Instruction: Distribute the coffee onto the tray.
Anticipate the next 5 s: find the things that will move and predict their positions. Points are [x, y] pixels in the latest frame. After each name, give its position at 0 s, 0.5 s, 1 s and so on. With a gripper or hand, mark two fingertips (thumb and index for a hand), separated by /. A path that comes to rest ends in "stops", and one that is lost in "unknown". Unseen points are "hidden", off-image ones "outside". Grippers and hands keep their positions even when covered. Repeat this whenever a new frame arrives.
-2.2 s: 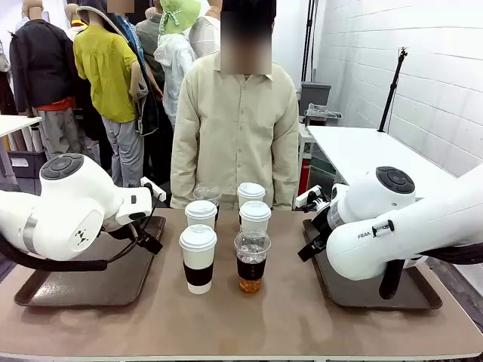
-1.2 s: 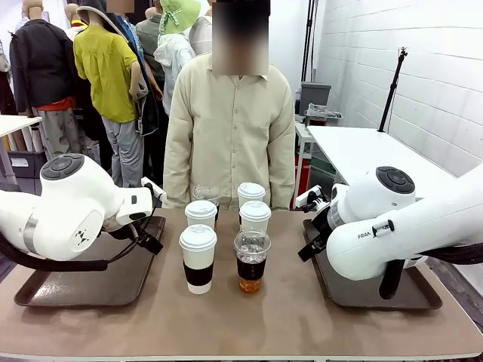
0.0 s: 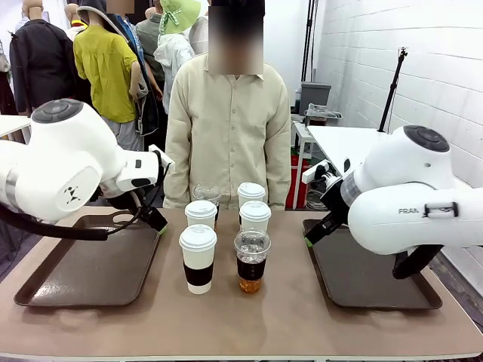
white lidded paper cup with black sleeve: [251, 209] [251, 209] [251, 209] [251, 209] [251, 209] [251, 209] [251, 209] [252, 205] [245, 192] [201, 194] [157, 195]
hand on the left: outside outside outside outside outside outside outside outside [209, 186]/[204, 198] [181, 186]/[169, 194] [154, 186]/[135, 191]
hand on the right: outside outside outside outside outside [272, 207]/[277, 213] [261, 198]/[265, 208] [246, 199]/[261, 210] [250, 191]/[261, 201] [264, 199]/[273, 208] [278, 207]/[285, 214]
robot's left gripper: [160, 231]/[138, 213] [161, 226]/[138, 207] [154, 220]/[136, 201] [144, 208]/[131, 188] stops
robot's right gripper: [332, 225]/[309, 241] [335, 221]/[313, 239] [335, 200]/[316, 221] [328, 191]/[315, 214] [330, 194]/[317, 214] [330, 193]/[317, 214] [330, 193]/[317, 214] [330, 193]/[317, 214] [330, 193]/[317, 214] [330, 192]/[320, 211] [334, 197]/[335, 216]

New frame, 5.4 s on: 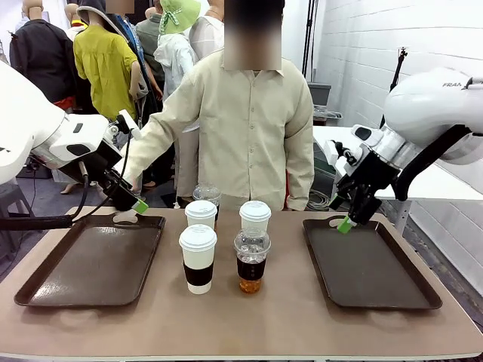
white lidded paper cup with black sleeve: [122, 197] [82, 228] [57, 249] [54, 252] stops
white lidded paper cup with black sleeve: [254, 229] [254, 229] [254, 229] [254, 229] [254, 229] [254, 229] [254, 229] [254, 229] [255, 226] [257, 211] [259, 196]
hand on the left: [132, 186]/[108, 188] [98, 224]/[65, 227] [79, 245]/[42, 247] [95, 229]/[69, 231] [129, 197]/[123, 206] [153, 198]/[148, 202] [166, 205]/[161, 209] [177, 211]/[173, 217] [187, 215]/[182, 222] [190, 210]/[185, 217] [192, 205]/[187, 212]
hand on the right: [289, 213]/[294, 219] [284, 211]/[289, 218] [281, 210]/[286, 217] [281, 210]/[286, 217] outside outside outside outside [264, 200]/[270, 214] [260, 194]/[267, 209] [256, 187]/[263, 203]
robot's right gripper: [332, 210]/[340, 231] [322, 221]/[325, 243] [316, 223]/[317, 245] [317, 224]/[318, 246] [311, 236]/[311, 256] [297, 247]/[300, 267] [289, 248]/[293, 267] [289, 248]/[293, 267] [282, 251]/[287, 270] [272, 254]/[276, 273] [270, 253]/[275, 273]

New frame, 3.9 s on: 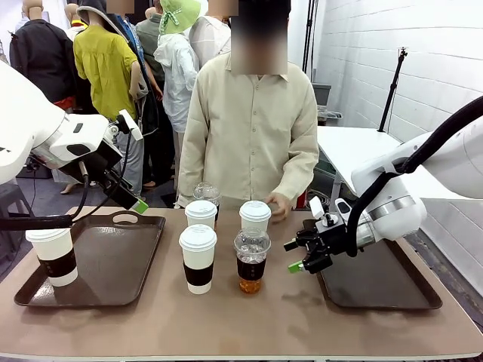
white lidded paper cup with black sleeve: [254, 229] [256, 214] [258, 199] [253, 182] [238, 160] [193, 166] [112, 195] [84, 212] [69, 226] stops
clear plastic cup of iced coffee: [251, 259] [251, 259] [251, 259] [251, 259] [251, 259] [251, 259] [251, 259] [250, 258] [249, 257] [249, 255] [269, 227]
hand on the left: [186, 216]/[182, 223] [189, 211]/[184, 218] [192, 206]/[187, 213] [201, 189]/[199, 198] [222, 153]/[225, 167] [194, 145]/[180, 163] [119, 179]/[92, 184] [98, 201]/[70, 199] [91, 220]/[64, 211] [126, 195]/[122, 203] [186, 211]/[180, 217]
hand on the right: [265, 201]/[271, 215] [261, 195]/[267, 210] [257, 189]/[264, 205] [249, 178]/[254, 193] [235, 160]/[233, 171] [241, 166]/[239, 178] [271, 200]/[274, 209] outside outside outside outside
robot's right gripper: [285, 250]/[289, 269] [273, 253]/[277, 273] [270, 254]/[275, 273] [270, 253]/[275, 273] [265, 251]/[269, 270] [260, 256]/[264, 275] [255, 256]/[260, 276] [247, 257]/[252, 276] [243, 255]/[246, 271] [242, 256]/[244, 268] [267, 225]/[268, 236]

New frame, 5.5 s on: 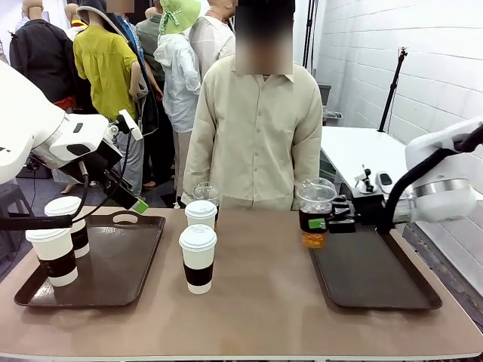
white lidded paper cup with black sleeve: [198, 258] [198, 258] [198, 258] [198, 258] [198, 258] [198, 258] [198, 258] [198, 258] [198, 258] [198, 258] [188, 241]
clear plastic cup of iced coffee: [315, 212] [340, 231] [341, 234] [346, 240] [355, 251] [355, 262] stops
hand on the left: [192, 213]/[187, 219] [195, 212]/[191, 219] [194, 212]/[190, 219] [193, 212]/[189, 219] [189, 213]/[185, 220] [185, 213]/[179, 219] [181, 202]/[170, 206] [172, 188]/[154, 195] [182, 198]/[162, 213] [208, 222]/[190, 244] [200, 209]/[183, 231]
robot's right gripper: [309, 213]/[310, 224] [331, 232]/[335, 245] [332, 234]/[336, 247] [337, 241]/[342, 253] [346, 251]/[352, 265] [345, 262]/[351, 276] [345, 263]/[351, 277] [346, 261]/[354, 279] [354, 258]/[362, 277] [373, 261]/[380, 279] [374, 262]/[382, 280]

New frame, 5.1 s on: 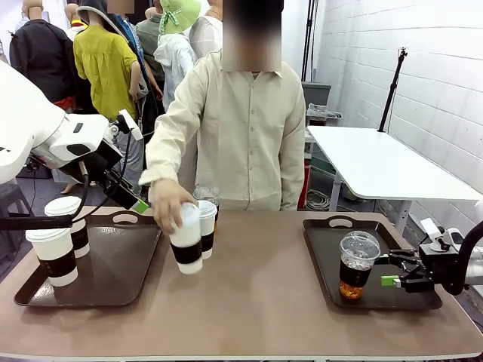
white lidded paper cup with black sleeve: [185, 237] [146, 202] [112, 198] [88, 204] [87, 206] stops
hand on the left: [197, 204]/[180, 226] [161, 176]/[135, 184] [124, 177]/[98, 179] [116, 181]/[92, 189] [156, 186]/[140, 194] [196, 191]/[189, 200] [196, 204]/[191, 212] [194, 206]/[189, 214] [192, 209]/[187, 216] [189, 212]/[183, 218] [186, 213]/[181, 219]
robot's right gripper: [374, 262]/[382, 280] [374, 262]/[382, 280] [374, 262]/[382, 280] [386, 253]/[393, 270] [388, 231]/[394, 246] [372, 211]/[377, 224] [355, 202]/[359, 214] [343, 203]/[346, 215] [346, 203]/[350, 214] [330, 201]/[334, 213] [305, 204]/[310, 214]

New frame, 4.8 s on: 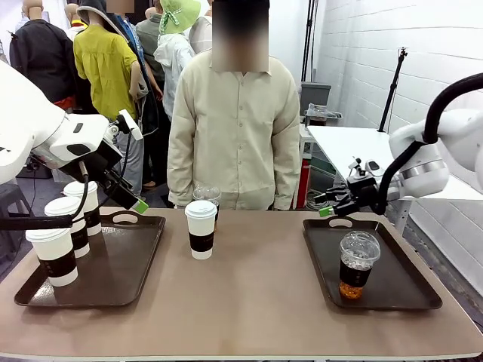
white lidded paper cup with black sleeve: [201, 229] [201, 229] [201, 229] [201, 229] [201, 229] [205, 223] [198, 185] [189, 159] [153, 180] [133, 205] [131, 207]
hand on the left: [186, 213]/[181, 219] [186, 213]/[180, 219] [185, 213]/[179, 219] [186, 209]/[180, 216] [187, 207]/[181, 213] [180, 185]/[175, 192] [182, 150]/[171, 164] [183, 131]/[177, 147] [161, 154]/[137, 169] [147, 195]/[121, 179] [152, 194]/[125, 177]
hand on the right: [273, 212]/[278, 219] [274, 167]/[278, 179] [248, 155]/[252, 159] [210, 189]/[216, 199] [188, 213]/[197, 224] [193, 209]/[204, 219] [186, 163]/[195, 173] [174, 133]/[183, 148] [227, 132]/[226, 140] [267, 200]/[271, 207] [287, 206]/[291, 213]
robot's right gripper: [314, 202]/[319, 213] [294, 206]/[298, 216] [283, 207]/[285, 217] [273, 206]/[275, 218] [274, 204]/[275, 216] [291, 196]/[291, 207] [291, 196]/[292, 207] [291, 196]/[292, 207] [291, 196]/[292, 207] [282, 199]/[283, 210] [268, 198]/[268, 209]

